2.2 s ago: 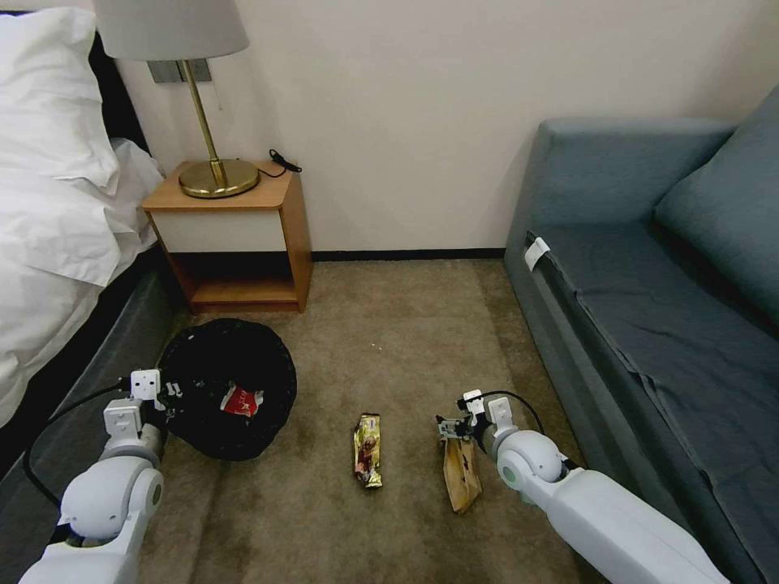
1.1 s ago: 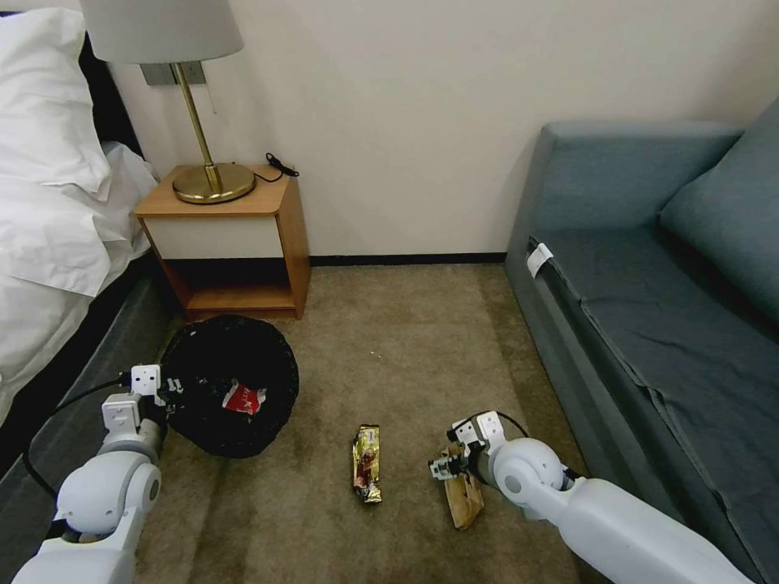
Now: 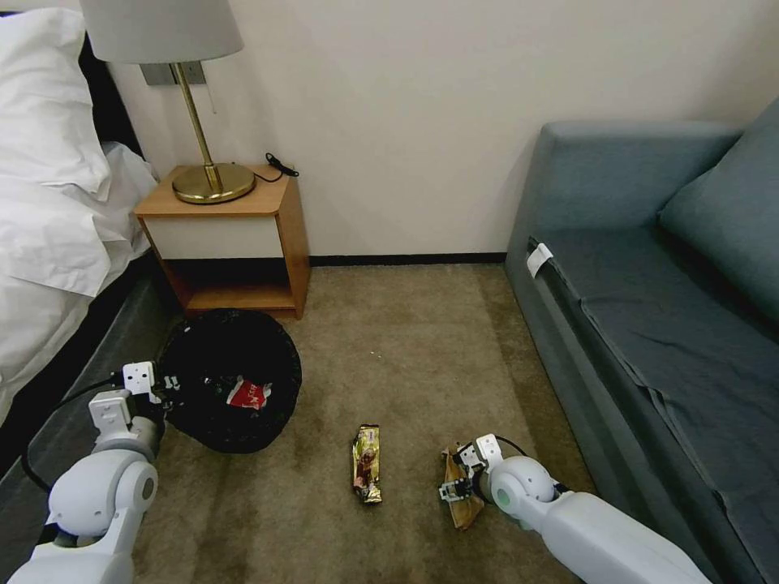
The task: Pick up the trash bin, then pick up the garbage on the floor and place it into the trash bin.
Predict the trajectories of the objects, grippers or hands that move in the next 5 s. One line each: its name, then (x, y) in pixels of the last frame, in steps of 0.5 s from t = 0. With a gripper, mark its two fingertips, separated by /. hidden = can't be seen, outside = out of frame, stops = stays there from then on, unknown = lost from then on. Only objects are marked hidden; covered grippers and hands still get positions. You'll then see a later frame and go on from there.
trash bin with black liner: (231, 381) (231, 382) (231, 381) (236, 385) (241, 386) (245, 384) (248, 383) (247, 376) (247, 380) (237, 376) (230, 372)
brown paper bag: (463, 487) (459, 488) (454, 485) (447, 432) (413, 365) (324, 326) (256, 349) (264, 370) (262, 371) (257, 367) (250, 363)
red wrapper: (248, 393) (248, 395) (250, 393) (254, 396) (258, 397) (262, 395) (264, 394) (263, 388) (259, 394) (251, 389) (245, 385)
robot's left gripper: (170, 368)/(171, 368) (171, 370)/(172, 370) (171, 369)/(172, 369) (178, 374)/(179, 373) (183, 373)/(184, 373) (187, 371)/(188, 371) (191, 371)/(192, 371) (193, 364)/(194, 364) (192, 368)/(192, 368) (180, 365)/(181, 365) (169, 361)/(170, 361)
robot's right gripper: (479, 475)/(442, 489) (466, 485)/(441, 495) (456, 489)/(452, 490) (456, 451)/(456, 451) (416, 369)/(416, 369) (335, 336)/(335, 336) (262, 354)/(262, 354) (285, 360)/(270, 371) (295, 344)/(259, 370) (332, 324)/(293, 346) (365, 367)/(328, 386)

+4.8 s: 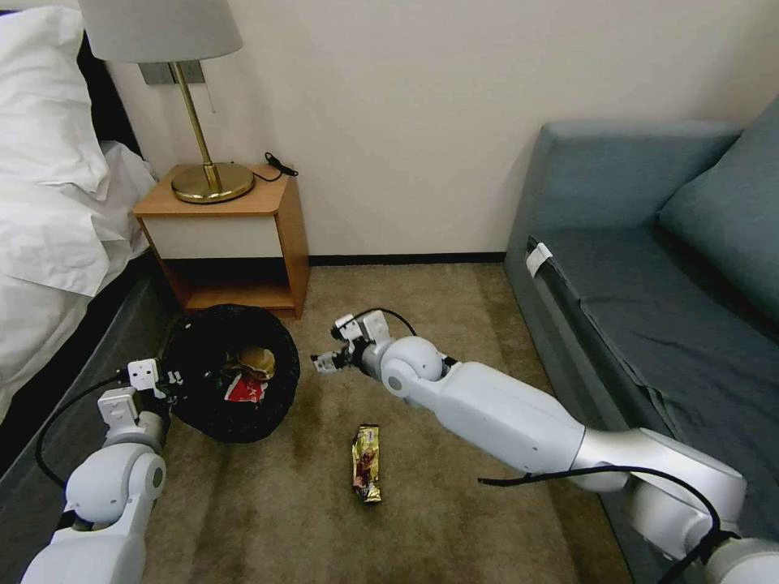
brown paper bag: (251, 365) (248, 360) (254, 358) (260, 358) stops
red wrapper: (246, 387) (245, 383) (250, 382) (256, 382) stops
robot's right gripper: (354, 341)/(317, 361) (371, 402)/(335, 421) (379, 442)/(343, 461) (384, 458)/(349, 478) (389, 471)/(354, 492) (393, 474)/(359, 495) (394, 477)/(361, 498) (395, 482)/(363, 503) (396, 485)/(363, 507) (392, 475)/(362, 495) (381, 473)/(365, 484)

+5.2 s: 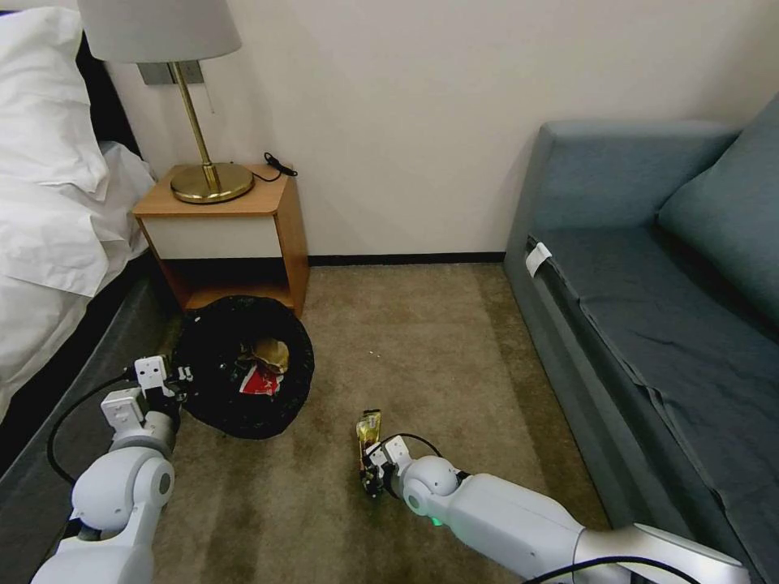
trash bin with black liner: (243, 367) (242, 368) (241, 368) (243, 368) (247, 370) (249, 373) (251, 376) (256, 389) (258, 398) (259, 406) (259, 408)
brown paper bag: (267, 356) (265, 358) (264, 358) (266, 359) (270, 362) (273, 365) (276, 369) (280, 380) (280, 390) (278, 400) (278, 401)
gold snack wrapper: (370, 450) (376, 435) (379, 373) (335, 297) (274, 299) (255, 335) (258, 373) (268, 404) (268, 414) (265, 420) (264, 421)
red wrapper: (260, 381) (259, 382) (258, 381) (260, 382) (264, 385) (267, 389) hidden (280, 416) hidden hidden hidden
robot's left gripper: (184, 357)/(185, 357) (184, 359)/(185, 359) (183, 358)/(184, 357) (185, 356)/(186, 356) (189, 358)/(190, 358) (193, 362)/(193, 362) (197, 367)/(198, 367) (197, 381)/(198, 381) (210, 401)/(211, 400) (198, 412)/(215, 402) (134, 394)/(189, 379)
robot's right gripper: (373, 473)/(364, 479) (366, 471)/(366, 471) (371, 393)/(370, 393) (333, 311)/(333, 311) (235, 354)/(234, 354) (252, 384)/(248, 387) (271, 380)/(241, 399) (297, 329)/(252, 350) (320, 343)/(278, 365) (320, 349)/(277, 370) (338, 324)/(295, 337)

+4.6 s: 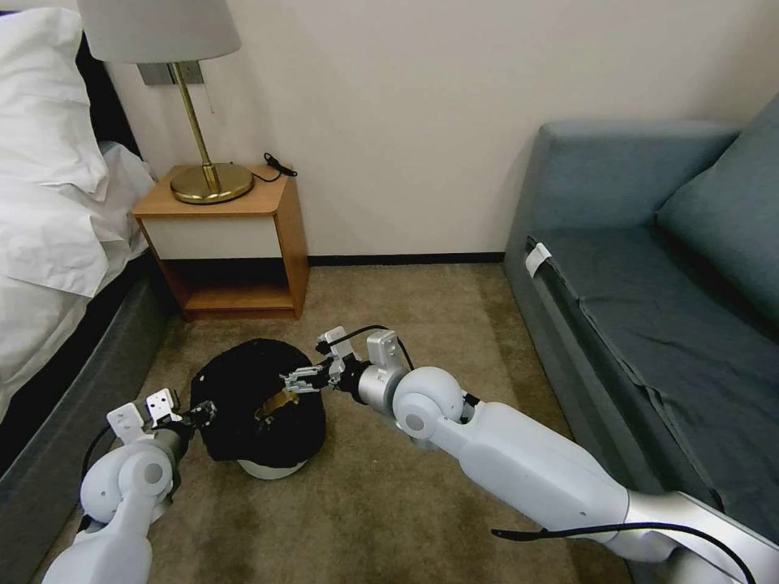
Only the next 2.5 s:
robot's left gripper: (194, 414)/(216, 401) (136, 378)/(193, 366) (194, 350)/(250, 358) (218, 358)/(272, 369) (232, 370)/(285, 382) (232, 371)/(285, 383)
robot's right gripper: (320, 350)/(277, 371) (350, 316)/(308, 326) (446, 327)/(409, 321) (442, 342)/(405, 340) (448, 350)/(412, 350) (447, 351)/(411, 351)

